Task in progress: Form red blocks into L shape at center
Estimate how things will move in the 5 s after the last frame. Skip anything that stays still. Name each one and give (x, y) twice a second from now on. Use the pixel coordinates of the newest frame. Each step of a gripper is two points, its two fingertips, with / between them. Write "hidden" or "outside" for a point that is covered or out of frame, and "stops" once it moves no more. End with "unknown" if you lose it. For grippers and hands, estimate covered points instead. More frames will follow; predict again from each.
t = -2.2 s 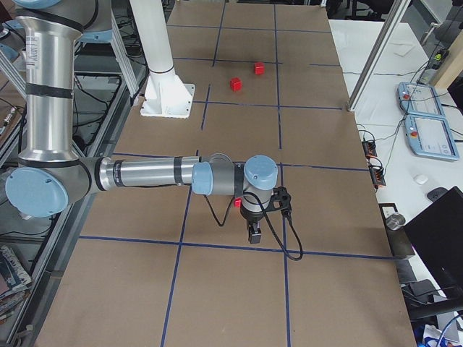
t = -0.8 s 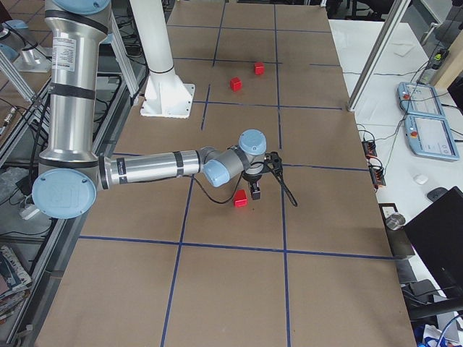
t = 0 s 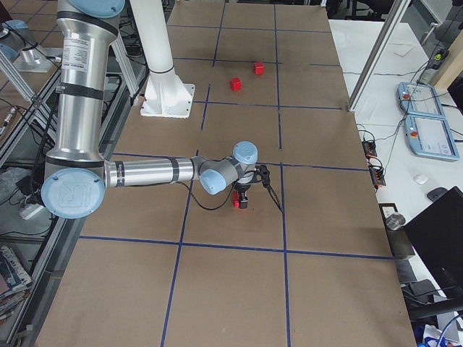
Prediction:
red cube block: (239, 198) (241, 199) (248, 164) (254, 129) (254, 112) (249, 104) (246, 100) stops
robot's right gripper: (237, 188)/(241, 206) (234, 193)/(237, 209) (241, 180)/(243, 191) (254, 130)/(255, 139) (250, 101)/(250, 108) (244, 97)/(244, 103) (242, 99)/(242, 105) (242, 100)/(242, 106) (243, 98)/(242, 107) (258, 89)/(257, 101) (287, 101)/(288, 114)

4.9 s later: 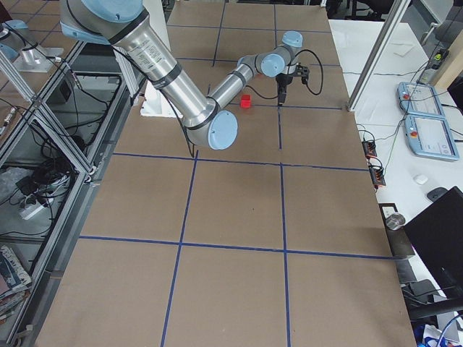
robot's left gripper: outside/(249, 2) outside/(257, 1) (262, 1)/(259, 7) (254, 17)/(253, 23) (240, 45)/(241, 52) (229, 64)/(235, 71) (229, 73)/(237, 81) (230, 77)/(238, 84) (231, 81)/(239, 88) (232, 84)/(237, 90) (241, 81)/(244, 85)
robot's right gripper: (279, 94)/(279, 107) (300, 131)/(305, 146) (280, 176)/(288, 197) (244, 205)/(249, 229) (238, 210)/(242, 234) stops

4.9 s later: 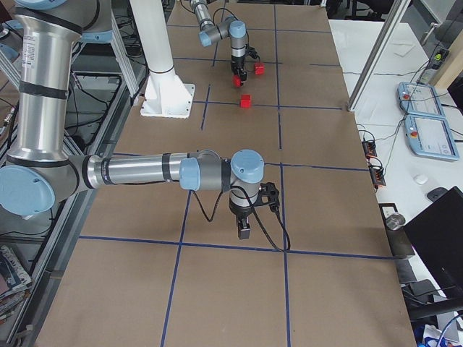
red cube block: (238, 80) (248, 82) (256, 85) (257, 92) (258, 100) (256, 100) stops
robot's left gripper: (237, 82)/(241, 87) (250, 79)/(252, 84) (259, 90)/(260, 95) (261, 98)/(262, 104) (258, 100)/(258, 106) (256, 102)/(256, 108) (254, 102)/(254, 108) stops

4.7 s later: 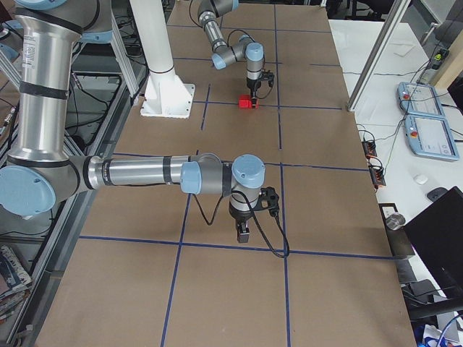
robot's left gripper: (253, 103)/(253, 109) (253, 101)/(253, 109) (257, 93)/(258, 103) (262, 72)/(263, 81) (258, 57)/(259, 66) (258, 60)/(259, 68) (259, 64)/(260, 72) (257, 67)/(258, 75) (258, 71)/(260, 76) (260, 72)/(265, 76) (254, 78)/(263, 80)

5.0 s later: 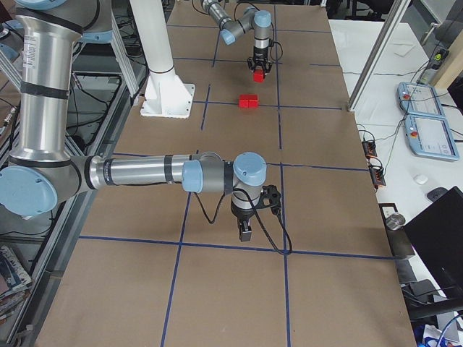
red cube block: (258, 76) (255, 81) (253, 87) (252, 90) (252, 92) stops
robot's left gripper: (254, 79)/(262, 80) (245, 87)/(254, 88) (246, 92)/(255, 93) (246, 95)/(255, 95) (247, 96)/(256, 97) (247, 97)/(256, 97) (247, 97)/(256, 97) (247, 97)/(256, 98) (246, 96)/(257, 97) (244, 92)/(259, 94) (240, 73)/(255, 76)

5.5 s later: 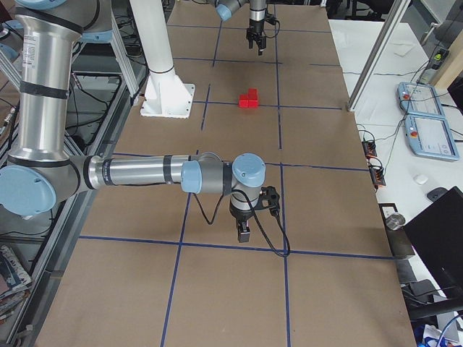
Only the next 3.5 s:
robot's left gripper: (250, 51)/(259, 57) (261, 29)/(264, 36) (262, 8)/(261, 14) outside/(250, 4) stops

